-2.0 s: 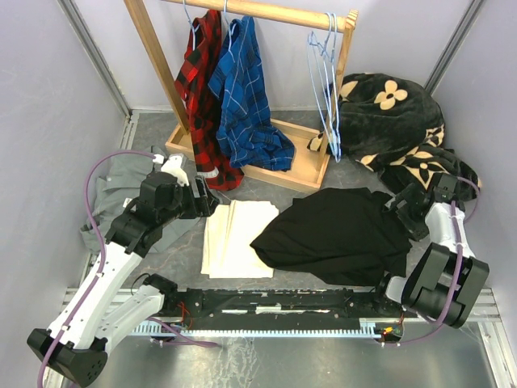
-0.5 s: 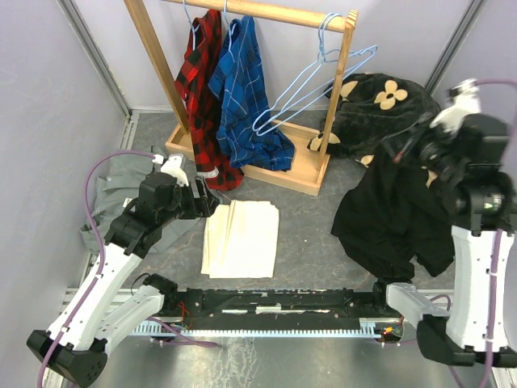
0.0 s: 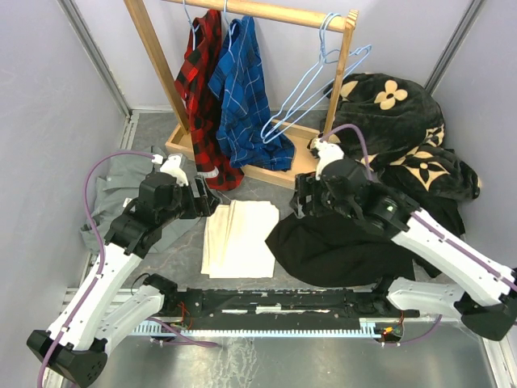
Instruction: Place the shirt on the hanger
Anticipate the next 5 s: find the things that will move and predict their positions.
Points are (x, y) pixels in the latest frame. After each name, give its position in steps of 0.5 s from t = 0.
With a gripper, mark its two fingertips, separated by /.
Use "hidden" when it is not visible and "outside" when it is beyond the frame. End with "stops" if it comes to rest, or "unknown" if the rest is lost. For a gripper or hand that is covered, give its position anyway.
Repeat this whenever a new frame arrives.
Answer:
black shirt: (365, 235) (364, 235) (364, 235) (364, 235) (356, 236) (344, 236) (333, 237) (333, 237) (333, 237) (344, 227) (374, 203)
robot's left gripper: (196, 201)/(219, 200) (194, 201)/(219, 199) (194, 201)/(219, 199) (198, 205)/(221, 202) (204, 207)/(224, 205) stops
robot's right gripper: (291, 202)/(314, 196) (345, 193)/(376, 195) (370, 202)/(397, 215) (362, 211)/(386, 227) (337, 211)/(337, 211) (289, 210)/(289, 210) (326, 204)/(356, 206) (340, 192)/(367, 196) (329, 203)/(336, 205) (359, 168)/(359, 168) (436, 105)/(436, 105)

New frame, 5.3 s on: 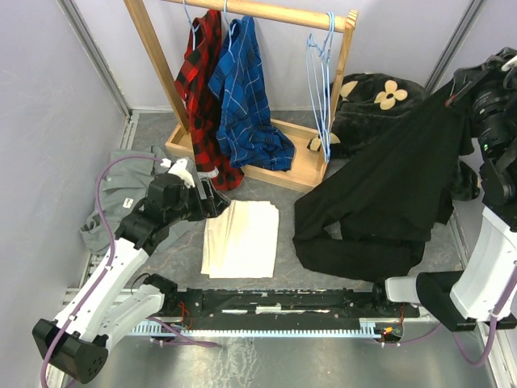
black shirt: (389, 191) (384, 189) (364, 205) (356, 219) (356, 219) (357, 213) (361, 201) (350, 208) (325, 235) stops
robot's right gripper: (462, 71)/(462, 71) (472, 46)/(472, 46) (359, 165)/(359, 165) (304, 207)/(332, 206) (367, 181)/(397, 189) (354, 201)/(354, 202) (426, 119)/(426, 119) (313, 195)/(321, 193) (338, 203)/(368, 204) (376, 193)/(403, 205) (383, 172)/(401, 189)

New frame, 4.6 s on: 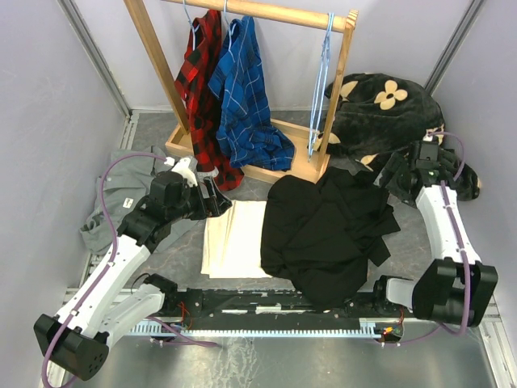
black shirt: (325, 235) (325, 235) (324, 235) (323, 236) (322, 237) (322, 237) (322, 237) (324, 235) (368, 194) (354, 213) (345, 225)
robot's left gripper: (209, 206)/(230, 203) (210, 206)/(231, 204) (211, 207)/(231, 205) (213, 208)/(233, 206) (214, 209)/(234, 207) (214, 209)/(234, 207) (214, 209)/(234, 207) (207, 207)/(229, 205) (200, 194)/(224, 193) (196, 194)/(221, 192) (197, 200)/(222, 199)
robot's right gripper: (379, 186)/(403, 200) (381, 169)/(396, 186) (365, 172)/(376, 189) (353, 164)/(361, 173) (351, 172)/(361, 181) (341, 181)/(357, 190) (338, 189)/(351, 192) (361, 167)/(361, 167) (436, 85)/(436, 85) (384, 126)/(384, 126) (336, 169)/(336, 169)

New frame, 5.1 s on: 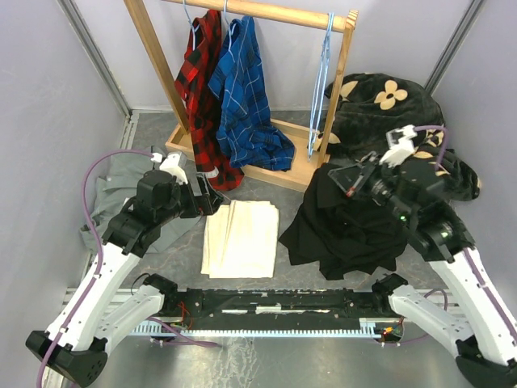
black shirt: (345, 226) (341, 227) (336, 229) stops
robot's left gripper: (197, 200)/(222, 199) (194, 201)/(220, 199) (196, 207)/(221, 202) (194, 208)/(219, 202) (221, 221)/(247, 221) (232, 227)/(256, 226) (238, 234)/(259, 232) (233, 237)/(253, 232) (234, 235)/(254, 230) (237, 237)/(257, 232) (240, 235)/(260, 230)
robot's right gripper: (330, 171)/(330, 171) (255, 210)/(270, 207) (298, 209)/(325, 205) (303, 218)/(331, 213) (331, 210)/(357, 213) (324, 223)/(350, 224) (323, 228)/(348, 227) (308, 225)/(331, 219) (294, 214)/(315, 202) (307, 208)/(312, 203) (315, 208)/(315, 208)

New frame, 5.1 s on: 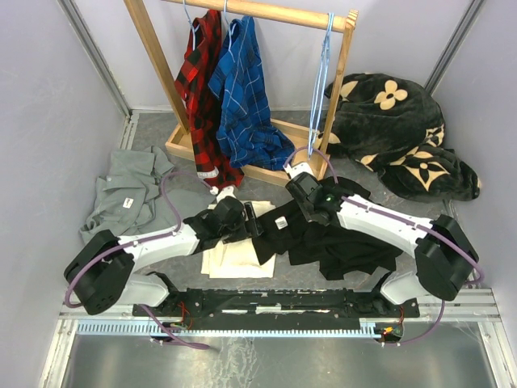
black shirt: (334, 230) (336, 230) (336, 230) (334, 230) (317, 190) (298, 203) (288, 251) (287, 254) stops
robot's left gripper: (241, 234)/(261, 229) (254, 238)/(268, 236) (262, 230)/(262, 230) (267, 221)/(267, 221) (260, 143)/(260, 143) (248, 114)/(248, 114) (240, 233)/(240, 233) (243, 234)/(243, 234) (232, 240)/(250, 239) (226, 229)/(250, 230) (221, 230)/(248, 232)
robot's right gripper: (315, 208)/(315, 208) (320, 211)/(320, 211) (330, 220)/(330, 220) (344, 211)/(344, 211) (370, 135)/(370, 135) (366, 110)/(366, 110) (317, 220)/(317, 220) (312, 226)/(312, 226) (312, 222)/(336, 222) (327, 228)/(355, 232) (340, 203)/(372, 207)

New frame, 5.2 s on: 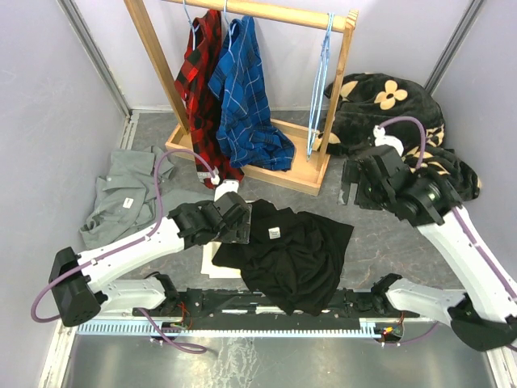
light blue wire hanger: (317, 89) (317, 89) (317, 89) (317, 89) (317, 89) (317, 89) (317, 89) (316, 88) (314, 85) (315, 97) (311, 129)
robot's left gripper: (218, 231)/(245, 234) (214, 221)/(243, 225) (207, 212)/(236, 216) (205, 211)/(234, 215) (205, 212)/(234, 215) (208, 212)/(236, 216) (209, 212)/(236, 216) (209, 212)/(236, 216) (208, 211)/(235, 215) (191, 201)/(221, 204) (194, 193)/(224, 202)
robot's right gripper: (341, 195)/(375, 199) (343, 199)/(377, 200) (344, 158)/(380, 158) (319, 118)/(347, 120) (309, 96)/(329, 98) (304, 96)/(322, 98) (302, 104)/(317, 106) (302, 107)/(307, 107) (307, 104)/(307, 104) (306, 102)/(306, 102) (306, 146)/(306, 146)

